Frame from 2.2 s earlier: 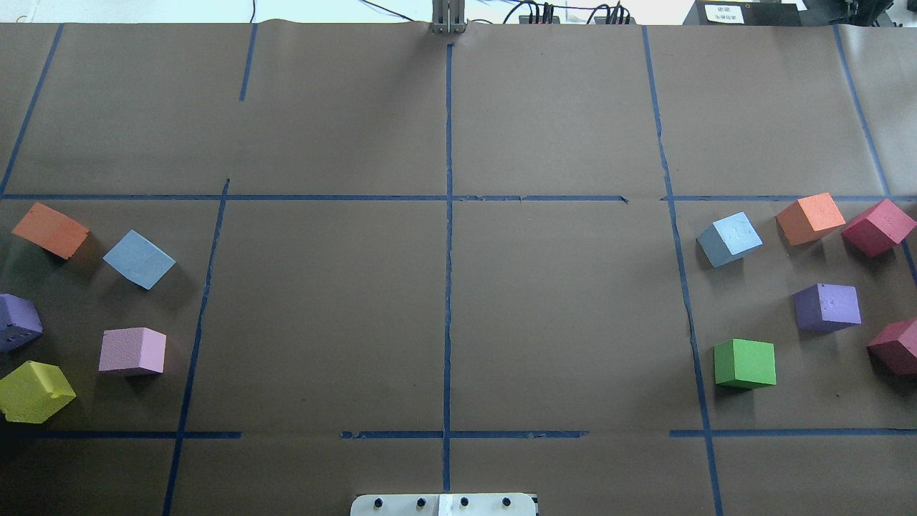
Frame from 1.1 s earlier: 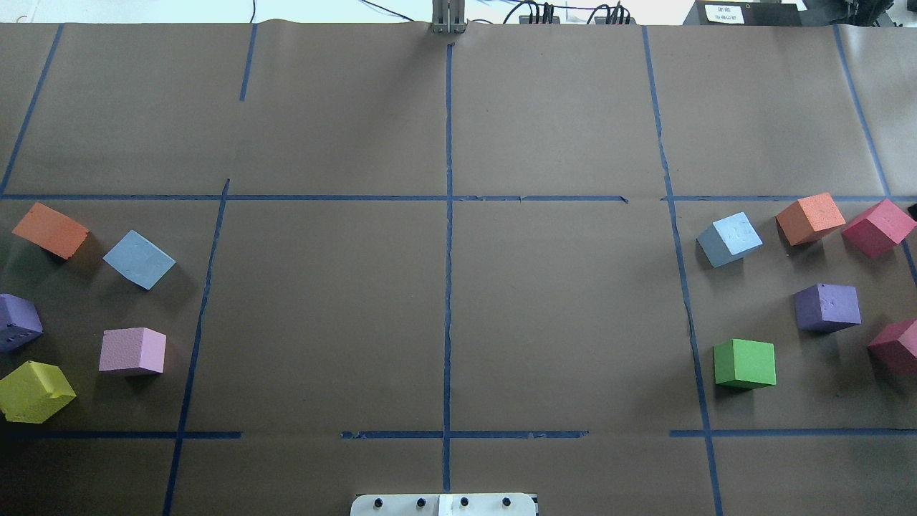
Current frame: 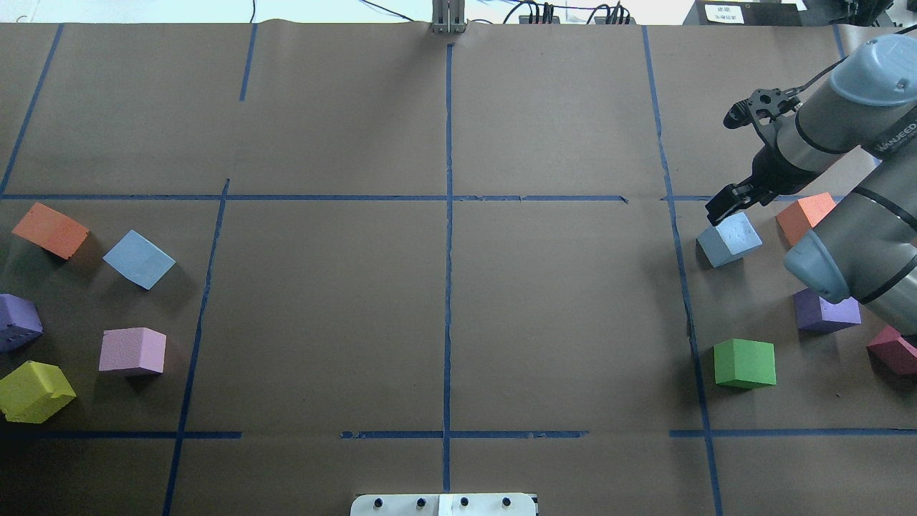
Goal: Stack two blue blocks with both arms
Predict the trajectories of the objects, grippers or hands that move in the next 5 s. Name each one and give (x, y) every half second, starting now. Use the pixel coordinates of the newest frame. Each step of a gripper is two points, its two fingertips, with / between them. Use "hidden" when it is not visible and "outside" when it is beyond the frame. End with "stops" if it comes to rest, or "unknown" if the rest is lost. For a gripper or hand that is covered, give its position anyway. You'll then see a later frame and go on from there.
light blue block: (729, 239) (729, 239) (729, 239) (714, 238) (642, 227) (520, 223) (453, 230) stops
robot's right gripper: (713, 221)/(758, 202) (711, 237)/(755, 220) (708, 251)/(751, 233) (709, 251)/(735, 239) (633, 234)/(661, 227) (494, 226)/(524, 225) (440, 235)/(470, 236) (426, 237)/(467, 238) (420, 208)/(473, 211) (497, 147)/(555, 149) (691, 129)/(746, 118)

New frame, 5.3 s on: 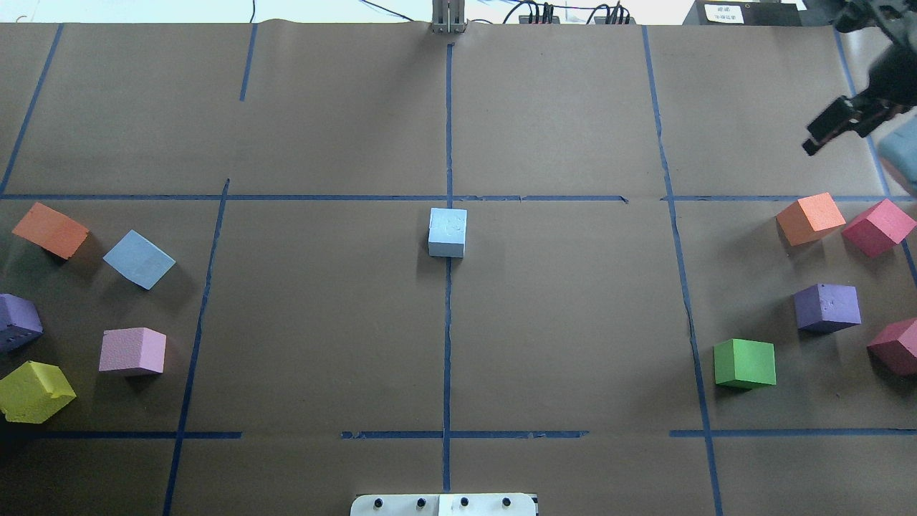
light blue block: (139, 259) (139, 259) (139, 259) (139, 259) (139, 259) (139, 259) (139, 259) (140, 259) (142, 259) (171, 246) (252, 199)
robot's left gripper: outside outside outside (57, 184)/(99, 208) (104, 205)/(141, 233) (96, 219)/(134, 245) (110, 237)/(148, 262) (117, 252)/(154, 276) (124, 258)/(155, 279) (154, 249)/(176, 263) (237, 209)/(264, 220)
robot's right gripper: (809, 151)/(858, 134) outside outside stops

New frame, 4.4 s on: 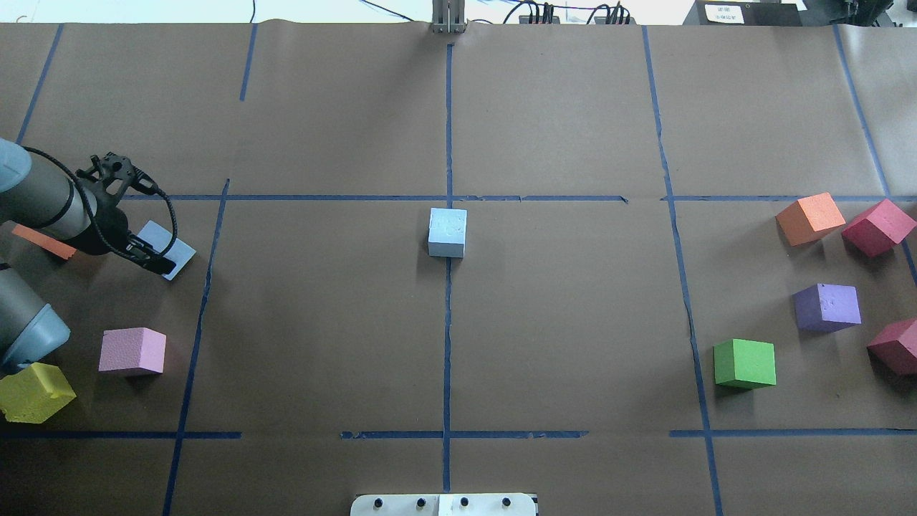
light blue block: (162, 251) (243, 204) (362, 204) (433, 212) (445, 218) stops
robot's left gripper: (149, 252)/(171, 267) (223, 210)/(249, 221) (369, 210)/(400, 214) (419, 220)/(450, 223) (428, 224)/(464, 227) (422, 224)/(468, 228) (409, 202)/(467, 206) (242, 165)/(298, 183) (8, 137)/(58, 163) outside outside

